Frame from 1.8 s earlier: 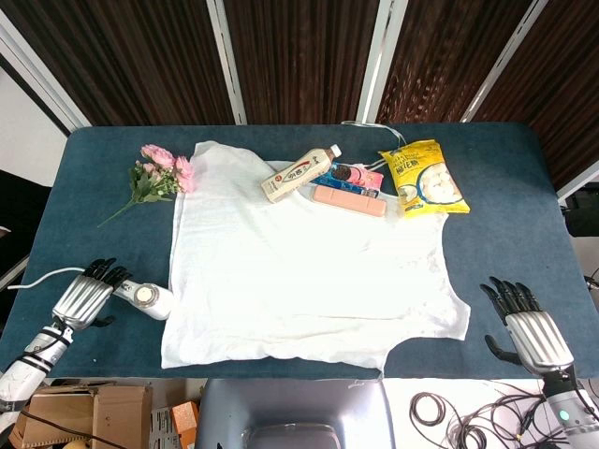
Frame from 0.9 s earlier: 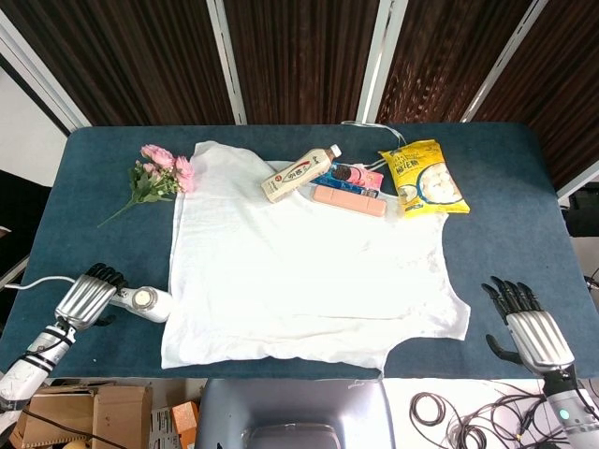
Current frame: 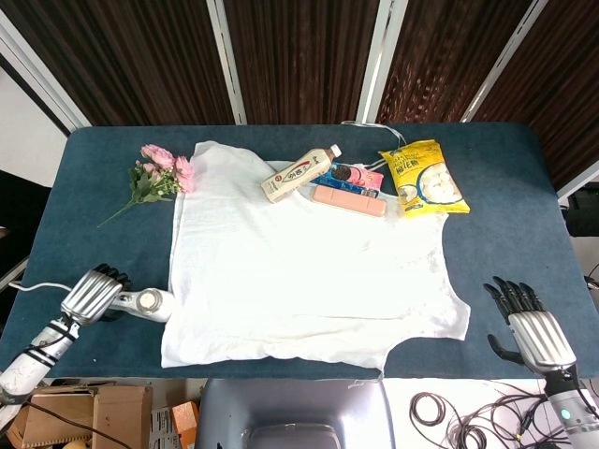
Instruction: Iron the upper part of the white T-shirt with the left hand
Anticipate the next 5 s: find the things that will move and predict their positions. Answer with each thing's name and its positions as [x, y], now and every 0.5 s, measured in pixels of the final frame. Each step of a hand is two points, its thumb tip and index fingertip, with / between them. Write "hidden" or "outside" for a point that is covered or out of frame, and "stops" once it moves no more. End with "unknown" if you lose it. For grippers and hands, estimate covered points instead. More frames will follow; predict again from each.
white handheld steam iron: [132, 301] [133, 300] [127, 297] [122, 296] [124, 297] [131, 299] [132, 298] [142, 288] [170, 270] [205, 260] [226, 265]
left robot hand: [122, 312]/[130, 284] [124, 311]/[132, 285] [117, 308]/[125, 280] [110, 303]/[120, 279] [114, 305]/[124, 280] [118, 308]/[128, 284] [121, 309]/[127, 285] [135, 303]/[136, 276] [165, 285]/[165, 257] [201, 274]/[202, 247] [222, 279]/[223, 253]
right robot hand: [490, 335]/[484, 284] [490, 335]/[485, 284] [490, 337]/[485, 286] [490, 338]/[484, 287] [490, 338]/[485, 287] [490, 338]/[485, 287] [489, 339]/[483, 288] [485, 341]/[478, 291] [482, 342]/[474, 293] stops

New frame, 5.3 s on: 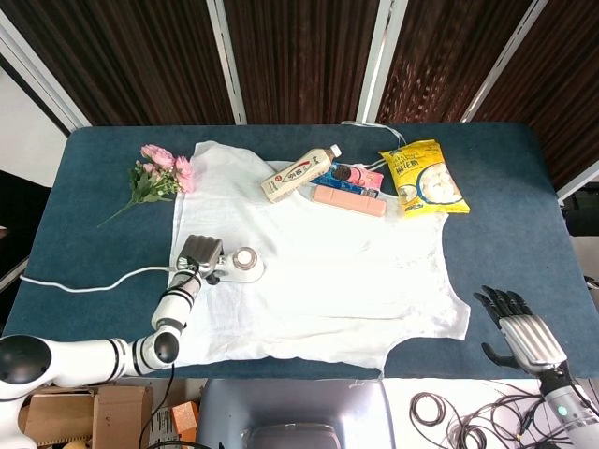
white handheld steam iron: [225, 267] [201, 253] [219, 270] [244, 287] [248, 272] [245, 257] [242, 253] [255, 297] [209, 268] [158, 265] [150, 269]
left robot hand: [219, 280]/[222, 255] [196, 267]/[197, 244] [215, 285]/[218, 259] [238, 301]/[243, 275] [243, 286]/[247, 262] [240, 272]/[242, 248] [238, 268]/[238, 244] [247, 311]/[253, 285] [201, 284]/[206, 259] [155, 282]/[154, 254] [144, 287]/[143, 247]

